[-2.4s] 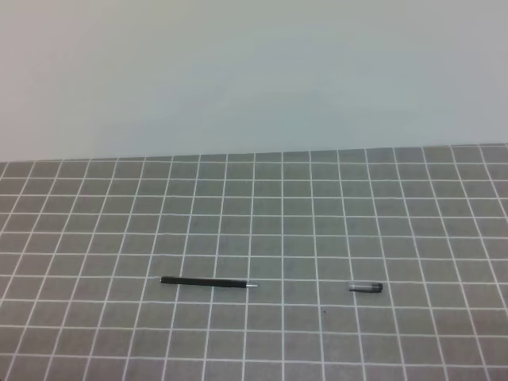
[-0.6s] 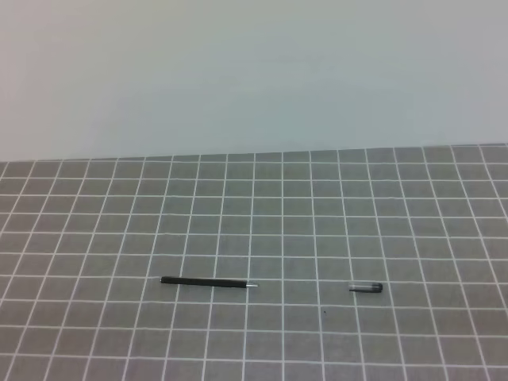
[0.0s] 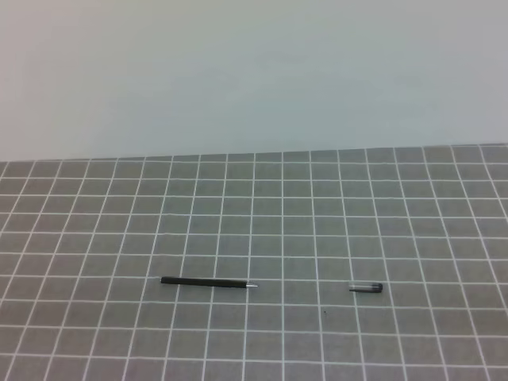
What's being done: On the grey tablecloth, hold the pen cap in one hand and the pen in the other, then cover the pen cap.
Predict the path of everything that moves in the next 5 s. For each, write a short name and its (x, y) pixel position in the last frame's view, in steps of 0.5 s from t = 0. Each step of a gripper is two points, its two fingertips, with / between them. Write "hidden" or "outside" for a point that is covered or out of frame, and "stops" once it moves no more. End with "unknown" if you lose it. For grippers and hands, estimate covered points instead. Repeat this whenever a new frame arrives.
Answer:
clear and black pen cap: (366, 287) (366, 287) (366, 287) (366, 287) (366, 287) (366, 287) (366, 287) (367, 292) (388, 271) (355, 255) (348, 251)
right gripper: outside outside outside (400, 252)/(398, 236) (395, 263)/(393, 246) (387, 282)/(385, 262) (379, 300)/(376, 278) (378, 302)/(376, 289) (398, 277)/(397, 267) (366, 264)/(366, 253) (359, 261)/(359, 250)

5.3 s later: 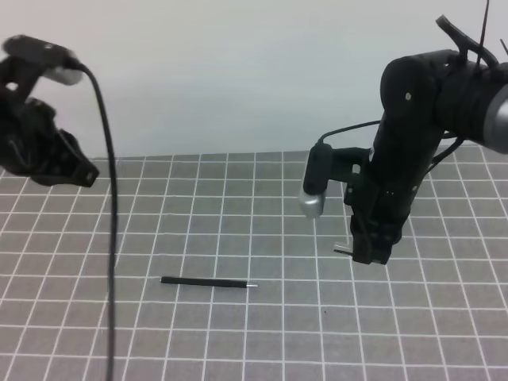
black pen: (208, 282) (208, 282) (208, 282) (208, 282) (208, 282) (204, 278) (198, 266) (193, 168) (194, 124) (211, 149) (225, 170)
clear and black pen cap: (350, 251) (374, 240) (387, 234) (389, 233) (389, 233) (393, 224) (399, 203) (397, 137) (395, 124) (423, 103) (446, 86)
left gripper: (86, 183)/(94, 171) (139, 240)/(143, 216) (163, 278)/(168, 252) (166, 288)/(172, 263) (168, 288)/(173, 272) (165, 284)/(168, 273) (157, 271)/(160, 261) (143, 176)/(144, 165) (139, 132)/(140, 121) (157, 152)/(158, 141) (171, 168)/(173, 158)
right gripper: (360, 260)/(361, 249) (382, 250)/(384, 239) (392, 244)/(395, 233) (394, 243)/(396, 232) (393, 243)/(396, 232) (397, 235)/(400, 224) (403, 215)/(407, 204) (404, 150)/(407, 139) (400, 138)/(404, 127) (424, 119)/(429, 108) (444, 103)/(449, 92)

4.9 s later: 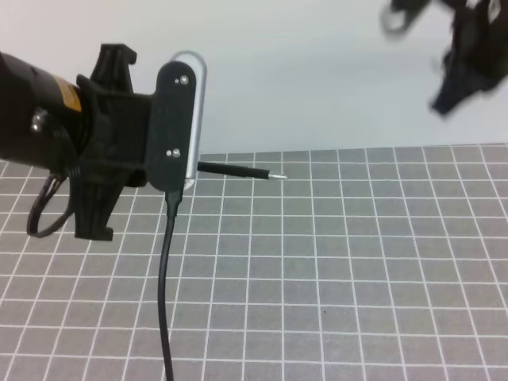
black pen: (225, 169) (226, 174) (227, 167) (229, 165) (233, 190) (254, 251) (259, 257) (276, 260) (283, 249) (277, 245) (276, 254)
clear and black pen cap: (446, 86) hidden hidden (492, 62) (431, 136) (432, 214) (412, 274) (395, 299) (384, 307) (383, 296) (379, 288)
left gripper: (171, 167)/(172, 157) (172, 172)/(174, 162) (173, 166)/(175, 156) (175, 163)/(176, 152) (179, 186)/(182, 175) (203, 237)/(207, 227) (209, 244)/(214, 234) (225, 242)/(230, 232) (230, 227)/(235, 216) (225, 223)/(230, 214) (227, 232)/(232, 223)
right gripper: (444, 103)/(449, 92) outside outside (491, 83)/(495, 71) (435, 151)/(441, 141) (438, 227)/(443, 217) (420, 287)/(424, 277) (405, 312)/(408, 302) (394, 320)/(397, 310) (393, 309)/(396, 298) (390, 301)/(392, 290)

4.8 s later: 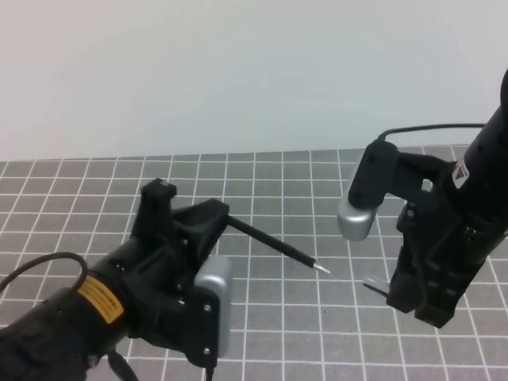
black pen: (274, 243) (280, 270) (280, 269) (281, 270) (282, 271) (283, 271) (282, 270) (282, 268) (282, 267) (279, 265) (277, 262)
clear and black pen cap: (382, 289) (374, 287) (352, 292) (356, 297) (359, 303) (363, 308) (359, 315) (355, 322) (354, 320) (351, 314) (347, 308)
left gripper: (221, 221)/(227, 212) (234, 248)/(240, 239) (234, 247)/(240, 237) (236, 248)/(241, 238) (237, 248)/(243, 239) (239, 249)/(245, 240) (238, 248)/(244, 238) (238, 246)/(243, 237) (237, 245)/(243, 236) (235, 243)/(240, 234) (232, 242)/(238, 232)
right gripper: (393, 302)/(395, 291) (386, 298)/(387, 287) (363, 305)/(366, 294) (366, 310)/(369, 299) (369, 315)/(372, 304) (372, 321)/(375, 310) (368, 327)/(371, 316) (364, 333)/(368, 323) (363, 332)/(366, 322) (359, 326)/(363, 316) (356, 321)/(359, 311)

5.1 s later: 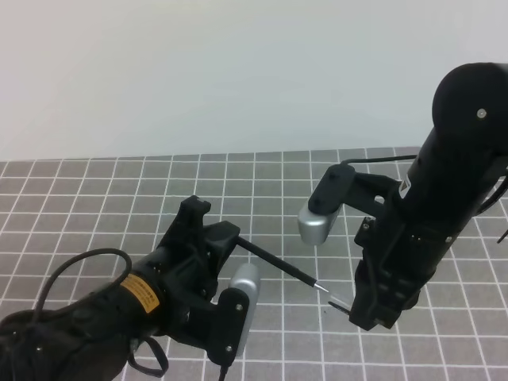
black pen: (277, 262) (279, 259) (279, 257) (283, 257) (287, 257) (288, 258) (296, 262) (301, 264) (302, 267) (301, 268) (297, 261)
clear and black pen cap: (347, 307) (348, 301) (348, 296) (342, 291) (339, 289) (340, 290) (347, 291) (351, 292) (353, 293) (352, 292) (347, 289)
left gripper: (232, 241)/(237, 232) (232, 240)/(238, 230) (231, 238)/(238, 228) (237, 237)/(244, 227) (241, 237)/(248, 228) (243, 237)/(250, 228) (256, 244)/(263, 234) (264, 249)/(271, 240) (264, 255)/(270, 245) (267, 259)/(272, 249) (278, 261)/(284, 249)
right gripper: (355, 320)/(359, 310) (356, 312)/(360, 302) (356, 307)/(360, 297) (350, 303)/(354, 293) (347, 301)/(350, 291) (348, 302)/(351, 291) (355, 303)/(359, 293) (360, 304)/(363, 294) (361, 305)/(365, 294) (362, 303)/(365, 293) (356, 300)/(360, 289)

